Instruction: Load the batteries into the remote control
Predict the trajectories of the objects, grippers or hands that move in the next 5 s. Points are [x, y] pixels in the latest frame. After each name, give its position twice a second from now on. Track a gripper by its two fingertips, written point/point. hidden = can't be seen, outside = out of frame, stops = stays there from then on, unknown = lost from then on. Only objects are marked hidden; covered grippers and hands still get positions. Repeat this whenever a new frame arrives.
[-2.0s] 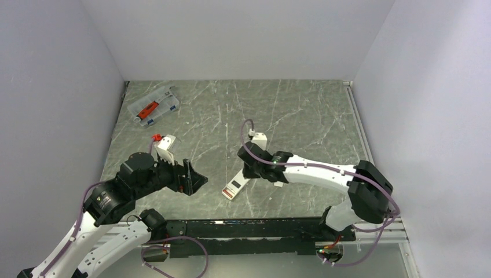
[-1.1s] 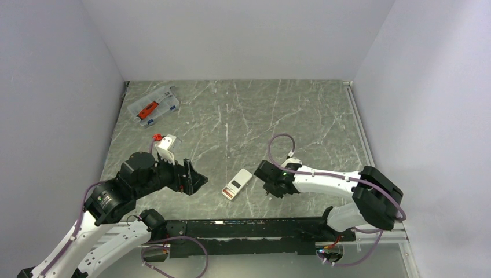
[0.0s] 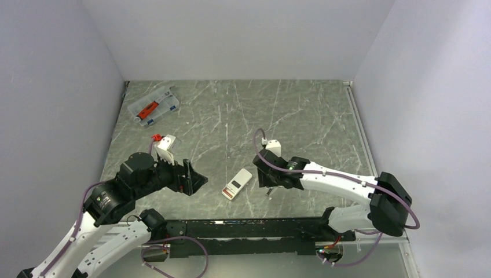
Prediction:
small dark battery: [269, 191] [269, 191] [269, 191] [269, 191] [269, 191] [269, 191] hidden [266, 207] [267, 215] [267, 215] hidden
robot's right gripper: [261, 180]/[270, 179] [263, 188]/[274, 183] [259, 189]/[272, 183] [261, 190]/[273, 184] [262, 191]/[273, 185] [262, 193]/[273, 188] [263, 197]/[270, 194] [263, 195]/[266, 195] [261, 191]/[269, 191] [263, 199]/[273, 194] [262, 216]/[271, 205]

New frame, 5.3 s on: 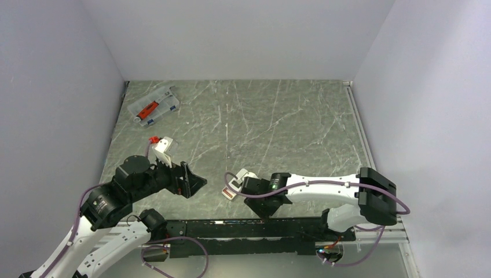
robot's right gripper: [264, 217]/[272, 207] [269, 220]/[274, 215] [267, 221]/[271, 217] [264, 217]/[269, 214] [258, 209]/[263, 209] [249, 204]/[254, 205] [255, 198]/[263, 196] [257, 197]/[266, 191] [258, 197]/[266, 191] [261, 201]/[267, 196] [262, 200]/[267, 197]

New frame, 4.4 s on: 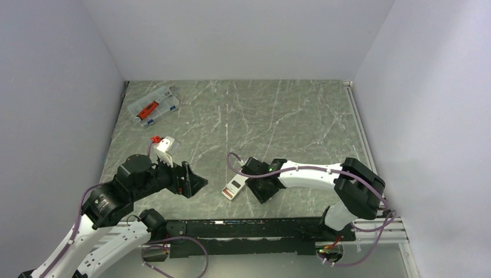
robot's left gripper: [190, 171]/[207, 180] [190, 171]/[208, 180] [190, 171]/[208, 180] [190, 171]/[208, 180] [194, 174]/[213, 178] [204, 179]/[221, 179] [217, 181]/[228, 180] [222, 186]/[229, 186] [224, 190]/[229, 189] stops
robot's right gripper: [261, 201]/[267, 196] [262, 200]/[267, 197] [263, 202]/[266, 200] [265, 201]/[266, 201] [265, 198]/[266, 197] [257, 197]/[258, 196] [251, 198]/[252, 197] [251, 200]/[252, 199] [249, 200]/[250, 199] [244, 199]/[245, 198] [241, 197]/[241, 196]

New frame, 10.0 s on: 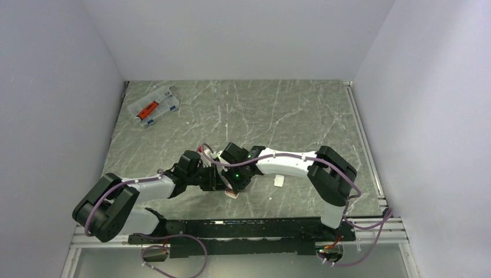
small dark battery: [232, 192] [232, 191] [232, 191] hidden hidden hidden [240, 184] stops
robot's right gripper: [236, 192]/[236, 191] [235, 192]/[236, 191] [234, 192]/[236, 191] [233, 190]/[235, 188] [233, 189]/[237, 185] [236, 184]/[242, 178] [237, 177]/[243, 171] [243, 176]/[246, 174] stops

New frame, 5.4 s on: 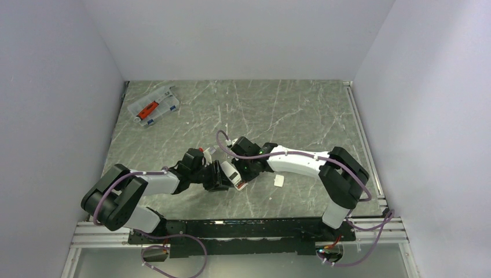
robot's left gripper: [228, 188]/[233, 185] [229, 188]/[233, 186] [232, 187]/[234, 186] [233, 187]/[234, 186] [233, 187]/[235, 186] [233, 187]/[234, 186] [226, 186]/[229, 185] [222, 187]/[227, 186] [220, 183]/[227, 182] [218, 183]/[227, 181] [216, 183]/[226, 181]
robot's right gripper: [243, 180]/[245, 179] [242, 181]/[243, 180] [241, 182]/[243, 181] [242, 182]/[242, 181] [241, 182]/[241, 182] [241, 182]/[241, 182] [239, 183]/[242, 181] [247, 181]/[257, 175] [259, 183]/[276, 174] [264, 179]/[283, 171] [264, 175]/[283, 170]

